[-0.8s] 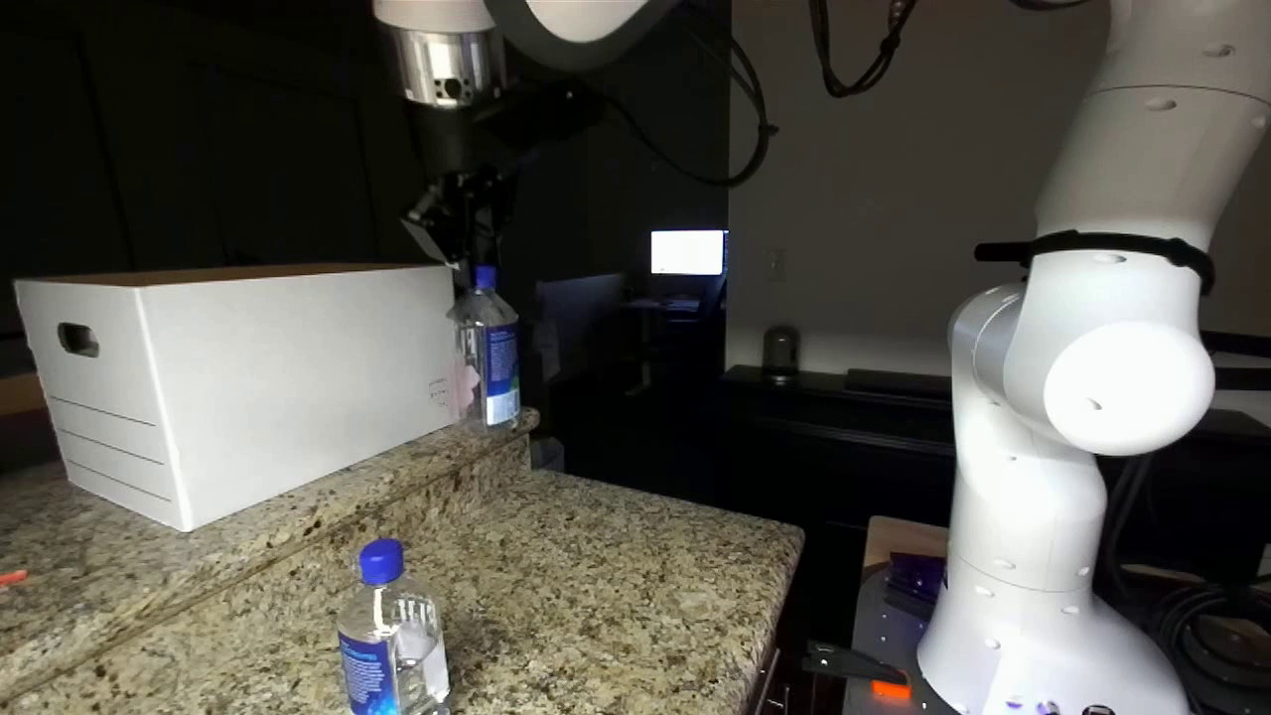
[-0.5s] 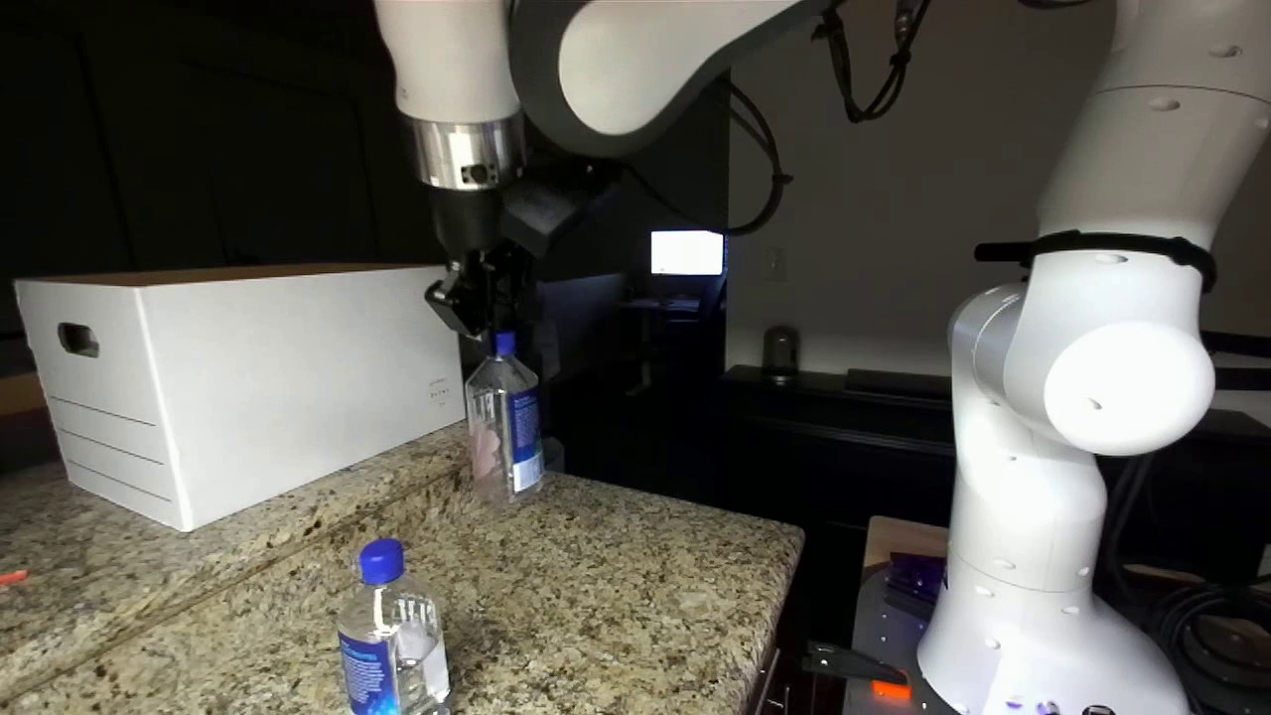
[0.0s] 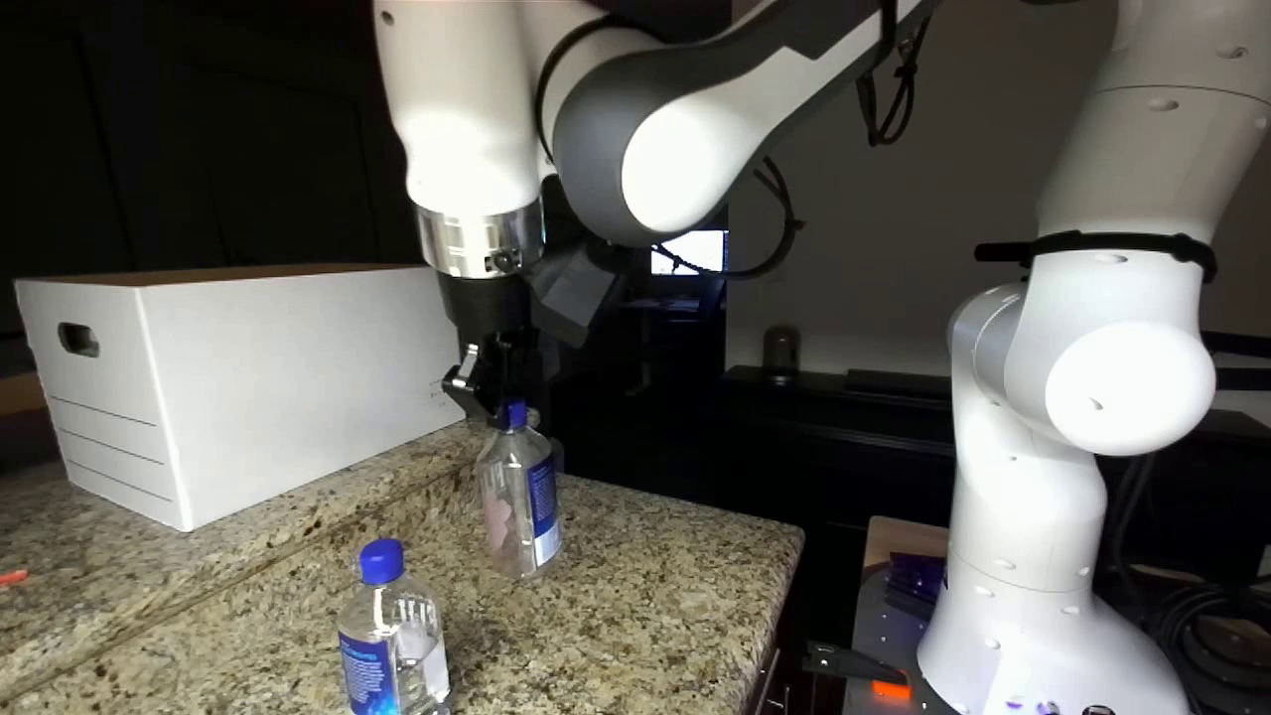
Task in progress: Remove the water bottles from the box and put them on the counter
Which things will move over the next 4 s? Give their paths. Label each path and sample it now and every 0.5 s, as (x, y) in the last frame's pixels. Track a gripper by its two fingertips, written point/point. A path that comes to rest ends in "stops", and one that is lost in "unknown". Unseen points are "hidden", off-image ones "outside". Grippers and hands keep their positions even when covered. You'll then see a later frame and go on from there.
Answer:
clear water bottle with blue cap: (516, 496) (490, 511) (497, 542) (502, 566) stops
black robot gripper: (502, 425)/(524, 413) (482, 447)/(506, 430) (490, 475)/(511, 456) (495, 500)/(514, 480) (495, 505)/(514, 485) (480, 517)/(516, 481) (463, 530)/(522, 475) (443, 479)/(511, 427) (409, 334)/(487, 302)

